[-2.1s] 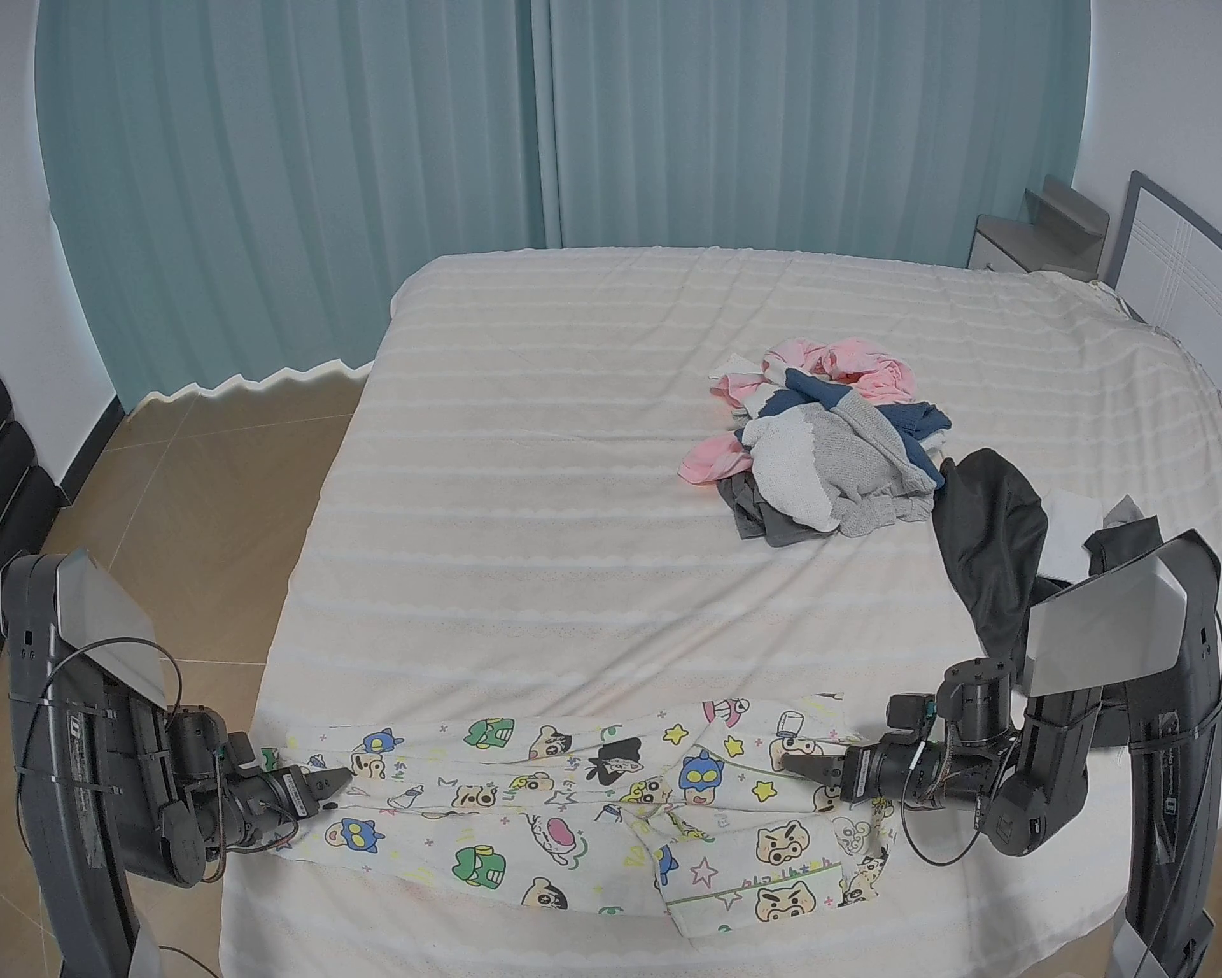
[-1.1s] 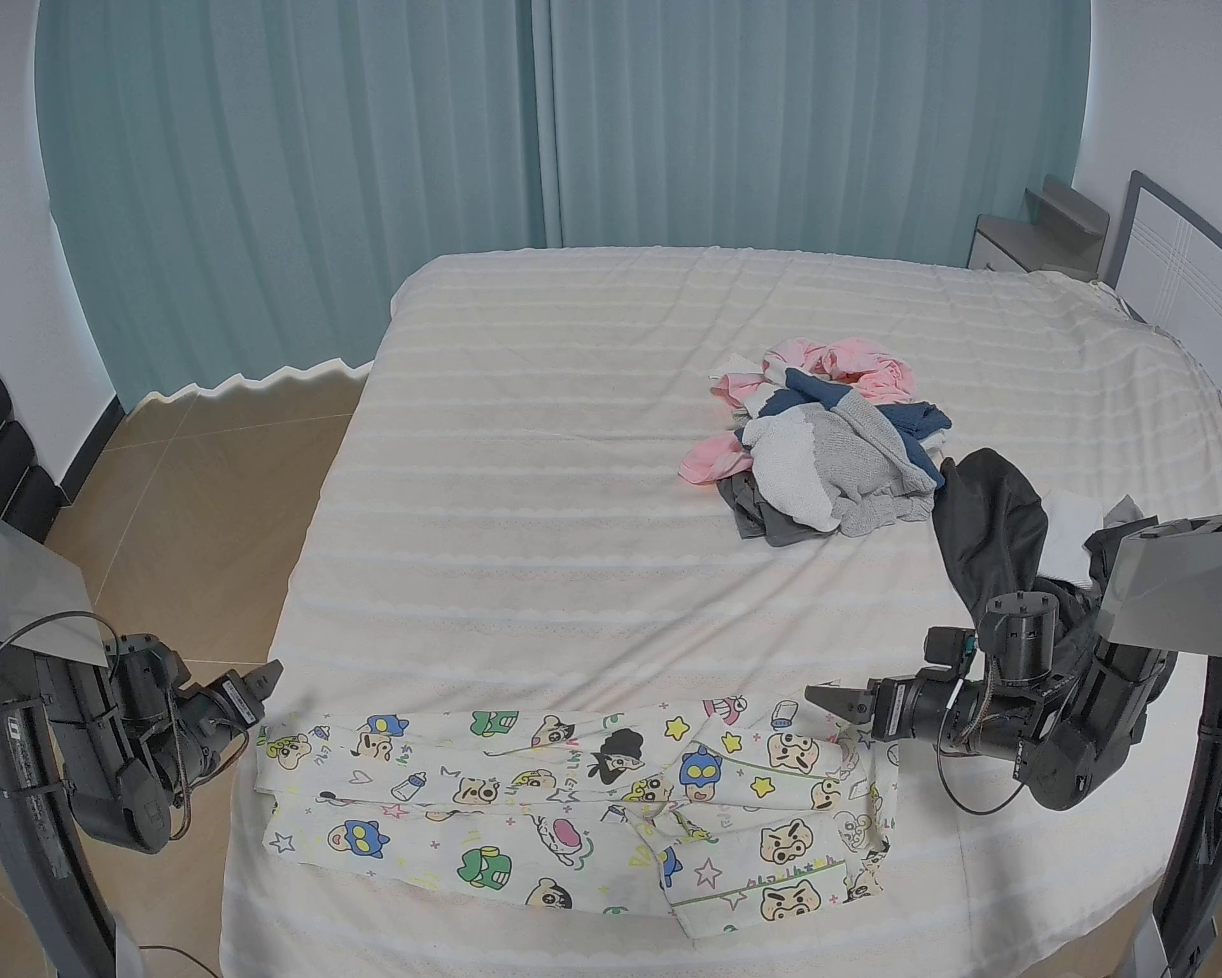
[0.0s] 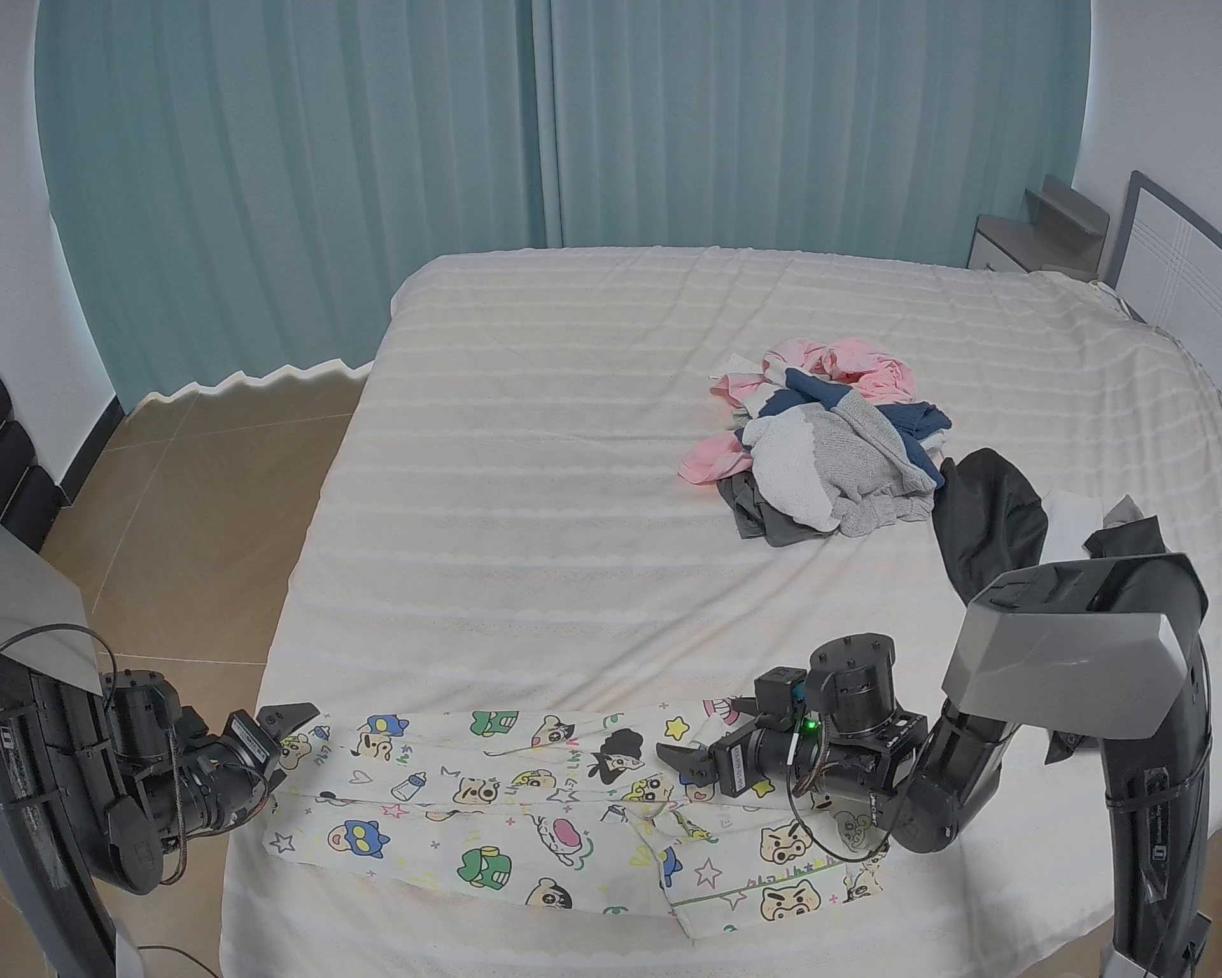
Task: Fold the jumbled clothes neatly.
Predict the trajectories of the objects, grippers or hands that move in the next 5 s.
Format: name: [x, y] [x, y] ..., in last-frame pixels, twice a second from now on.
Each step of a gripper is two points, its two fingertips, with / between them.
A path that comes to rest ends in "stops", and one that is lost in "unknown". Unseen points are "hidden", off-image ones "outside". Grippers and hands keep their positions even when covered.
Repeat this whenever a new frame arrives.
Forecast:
robot's right gripper: [659, 735]/[733, 695] [653, 743]/[727, 704] [686, 711]/[689, 709] [672, 675]/[676, 673] [644, 679]/[675, 665] [663, 680]/[738, 650] [734, 676]/[801, 674] [727, 680]/[793, 683] [704, 674]/[771, 677] [716, 697]/[784, 700] [731, 667]/[803, 673]

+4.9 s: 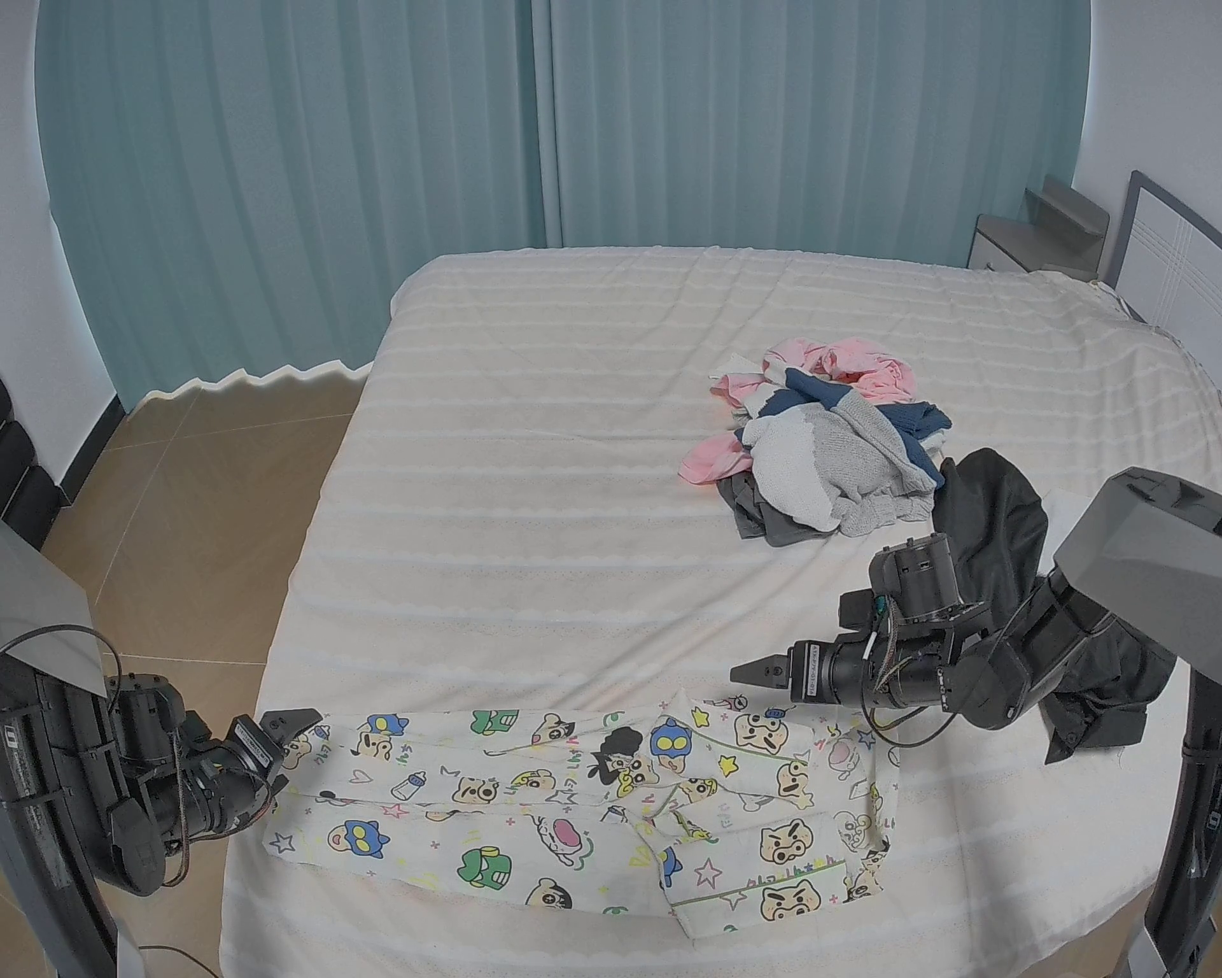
robot's left gripper: [281, 777]/[311, 717] [281, 777]/[312, 717] [281, 777]/[311, 717] [281, 777]/[312, 717] [281, 777]/[312, 716] [281, 777]/[312, 717] [281, 777]/[312, 717] [281, 777]/[312, 717] [281, 777]/[312, 717] [272, 775]/[307, 719] [231, 752]/[280, 706]
robot's right gripper: [731, 665]/[801, 671] [739, 715]/[814, 710] [741, 740]/[816, 732] [732, 752]/[807, 745] [769, 743]/[772, 743] [769, 713]/[773, 712] [766, 700]/[769, 700] [767, 691]/[770, 690] [735, 675]/[809, 667] [774, 628]/[851, 638] [861, 676]/[910, 708]

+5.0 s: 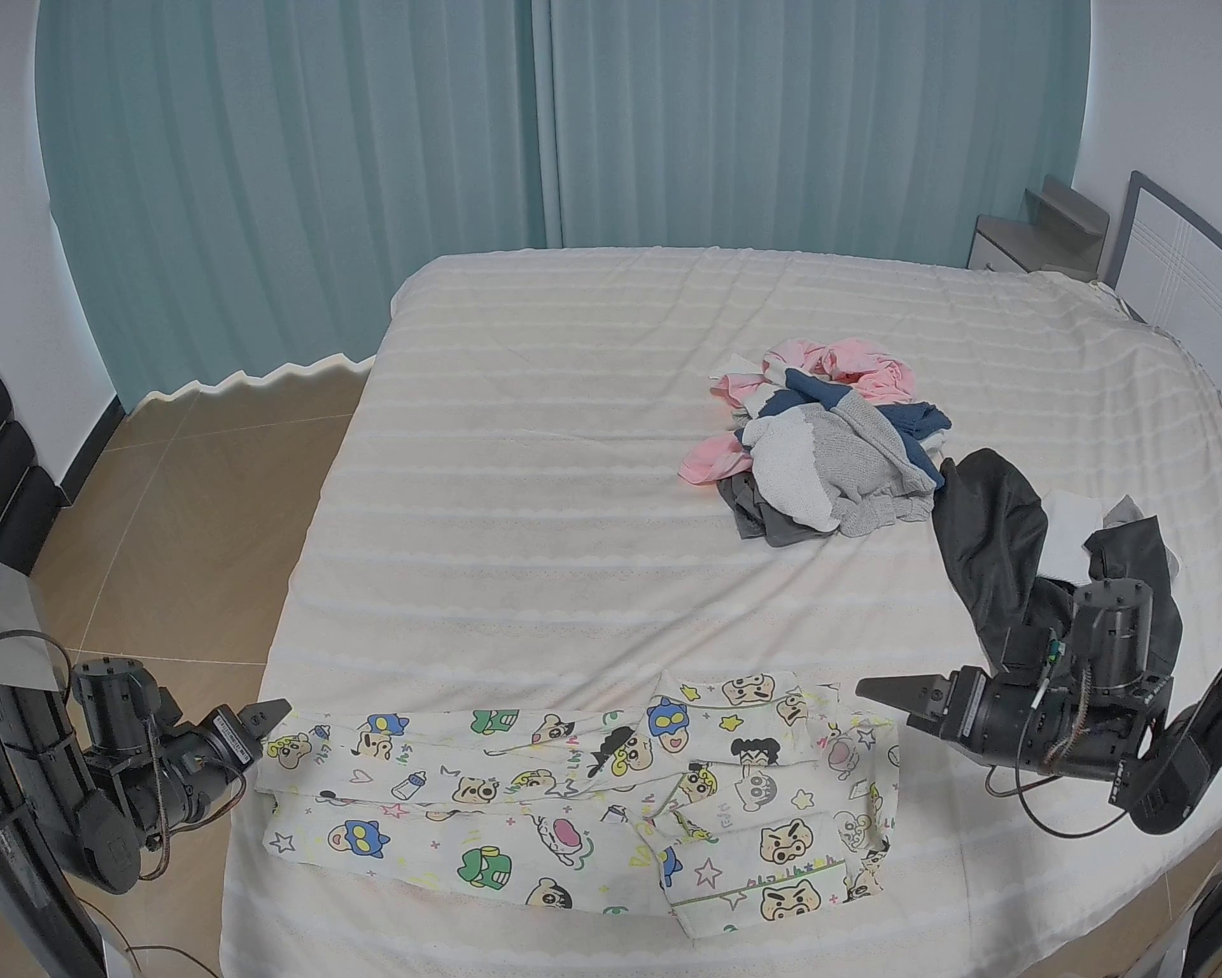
white cartoon-print shirt: [611, 798] [611, 798] [611, 798] [611, 798] [611, 798] [611, 798] [602, 798] [565, 797] [504, 794] [431, 791] [379, 785]
robot's left gripper: [231, 752]/[280, 706] [207, 781]/[274, 760] [220, 761]/[284, 754] [253, 782]/[317, 782] [265, 784]/[329, 784] [290, 788]/[340, 788] [305, 790]/[309, 790] [252, 774]/[256, 774] [196, 761]/[199, 760] [131, 730]/[134, 728] [83, 703]/[85, 701]
robot's right gripper: [861, 676]/[910, 708] [875, 705]/[910, 732] [866, 733]/[892, 766] stops

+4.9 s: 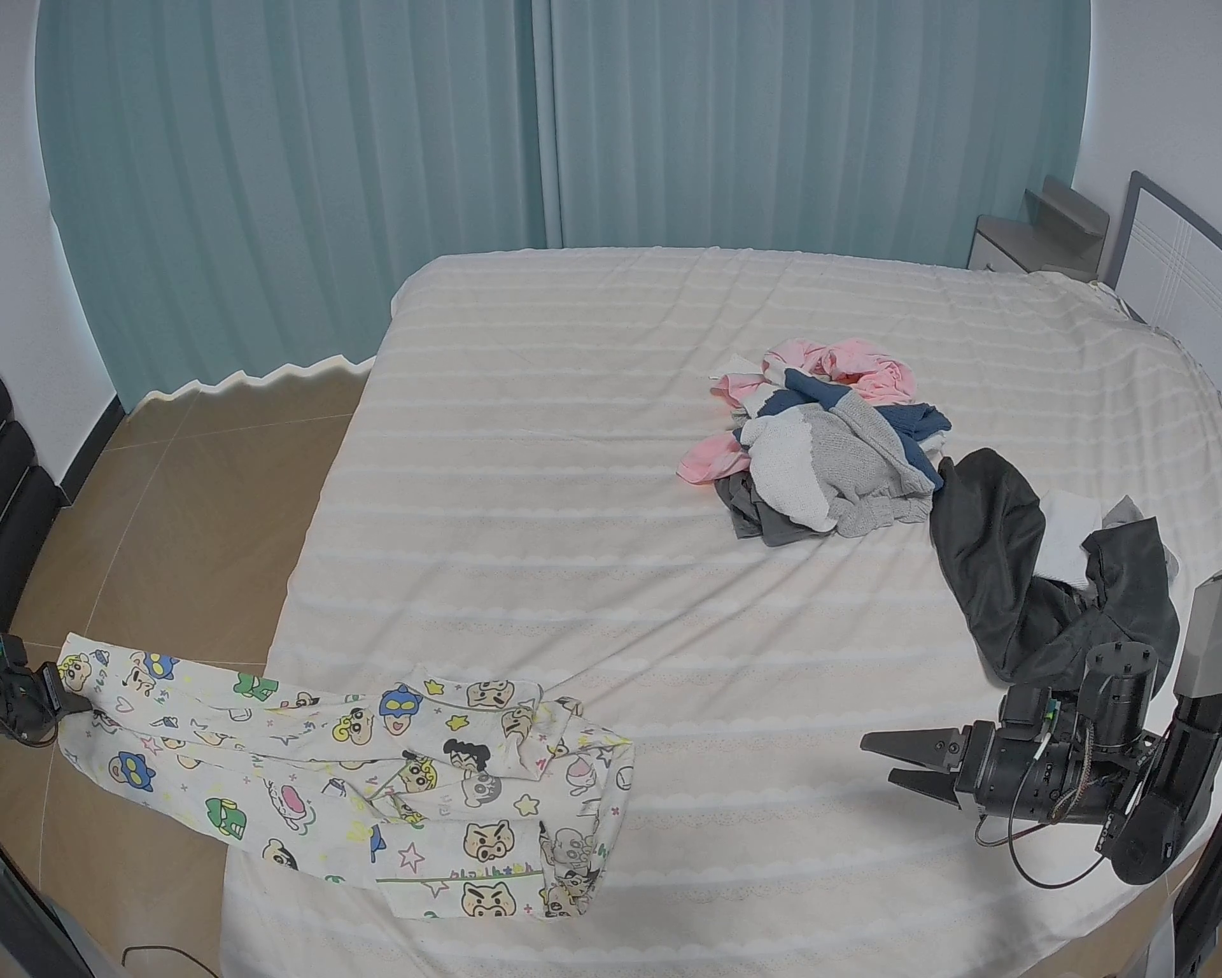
white cartoon-print shirt: [374, 785] [397, 784] [420, 783] [449, 788] [462, 796] [468, 800] [470, 800] [471, 783] [473, 760] [474, 745] [474, 741]
robot's left gripper: [84, 708]/[86, 706] [145, 690]/[148, 688] [275, 692]/[280, 691] [437, 712]/[444, 711] [507, 763]/[514, 763] [483, 766]/[580, 765] [442, 751]/[545, 737] [350, 763]/[417, 720] [333, 784]/[388, 735] [331, 797]/[385, 747] [334, 807]/[388, 758]
robot's right gripper: [866, 732]/[892, 765] [866, 733]/[892, 766] [866, 732]/[892, 765] [867, 731]/[892, 764] [869, 728]/[893, 761] [870, 727]/[894, 760] [869, 727]/[894, 760] [865, 730]/[890, 762] [746, 674]/[787, 699] [498, 671]/[574, 691] [484, 720]/[561, 733]

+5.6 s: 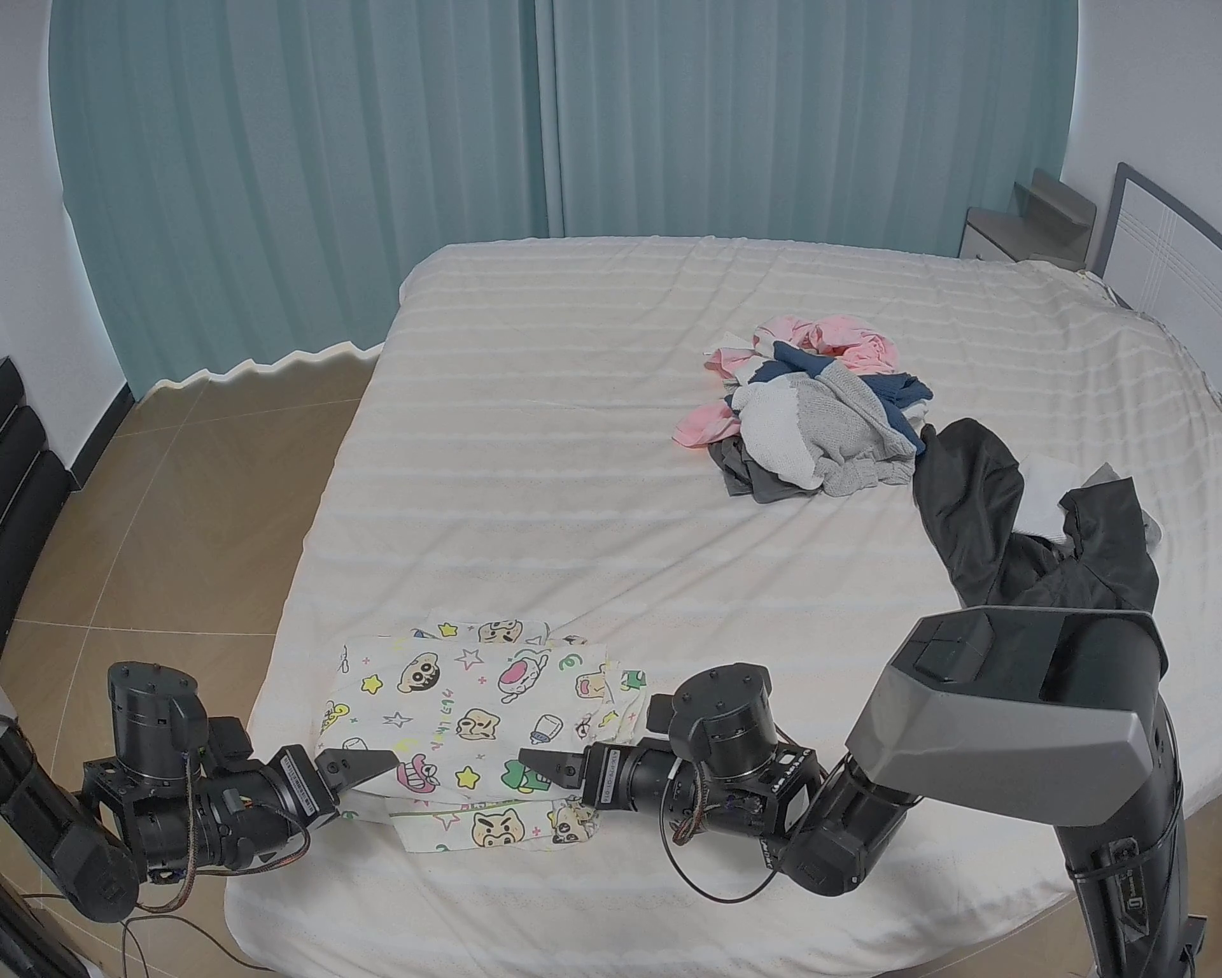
white cartoon-print shirt: [474, 735] [474, 735] [474, 735] [475, 736] [477, 737] [482, 739] [488, 742] [487, 743] [483, 763] [479, 784] [479, 789]
robot's left gripper: [335, 809]/[390, 760] [335, 809]/[390, 760] [335, 809]/[390, 760] [335, 809]/[390, 760] [335, 809]/[390, 760] [335, 809]/[390, 761] [335, 810]/[391, 761] [330, 794]/[383, 743] [318, 757]/[363, 694] [309, 751]/[359, 697] [294, 756]/[350, 721]
robot's right gripper: [521, 742]/[598, 750] [509, 743]/[588, 749] [513, 775]/[594, 779] [547, 777]/[566, 777] [575, 794]/[578, 794] [613, 797]/[617, 797] [623, 822]/[627, 821] [584, 824]/[662, 808] [576, 790]/[665, 777] [580, 767]/[667, 759] [574, 764]/[661, 767]

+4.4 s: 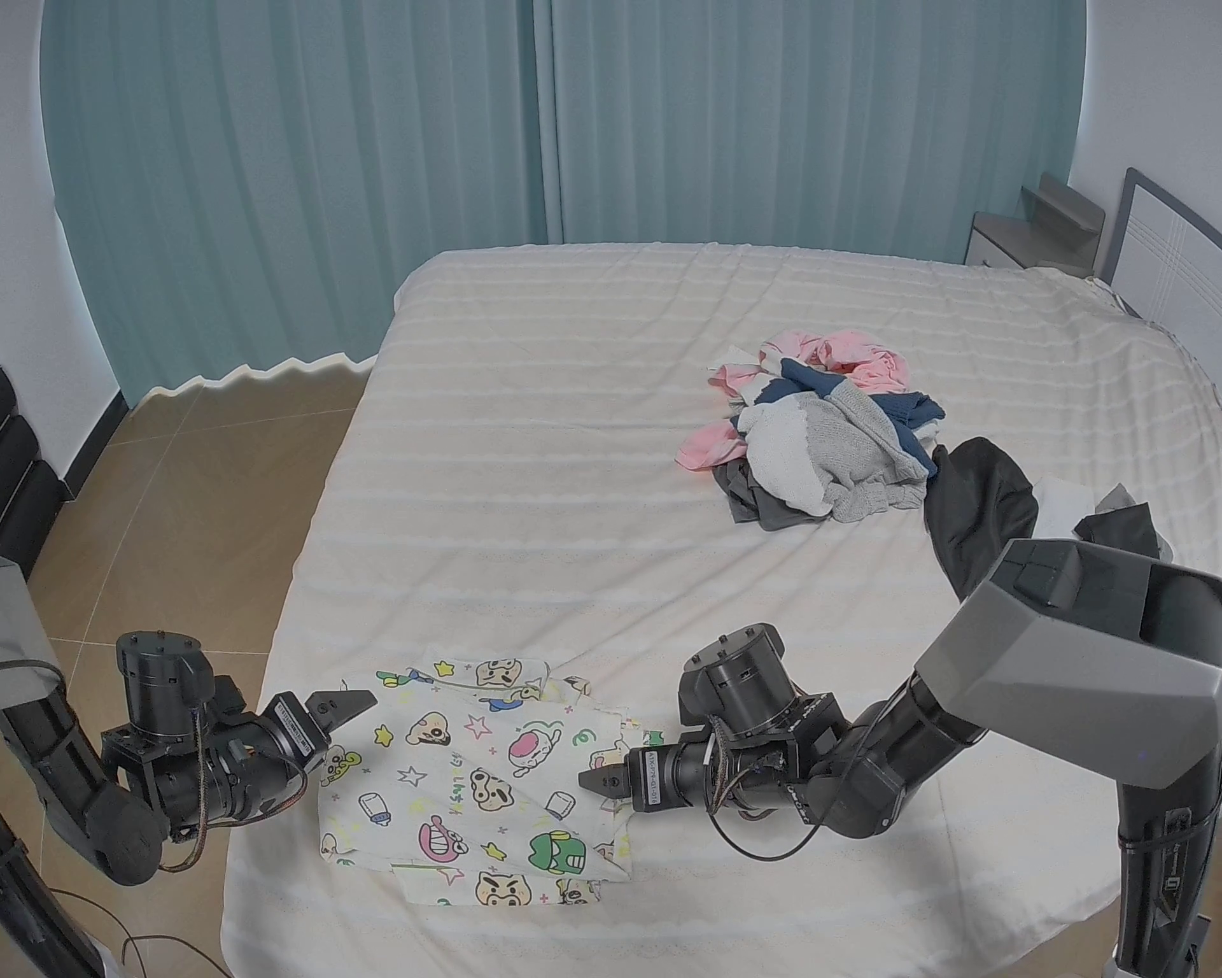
white cartoon-print shirt: [479, 783] [479, 789] [479, 789] [479, 789] [479, 789] [479, 789] [481, 782] [483, 776] [485, 770] [505, 767] [525, 764]
robot's left gripper: [317, 754]/[365, 697] [289, 734]/[343, 694] [308, 785]/[359, 751] [318, 776]/[367, 744] [334, 778]/[385, 748] [342, 782]/[394, 753] [369, 774]/[373, 771] [372, 768]/[377, 765] [365, 745]/[370, 743] [379, 734]/[383, 731] [400, 736]/[405, 733]
robot's right gripper: [580, 767]/[669, 758] [575, 764]/[662, 766] [564, 771]/[651, 774] [564, 779]/[649, 781] [554, 776]/[639, 777] [548, 784]/[633, 784] [577, 780]/[583, 780] [570, 759]/[576, 759] [568, 722]/[574, 722] [576, 716]/[582, 716] [611, 707]/[616, 707]

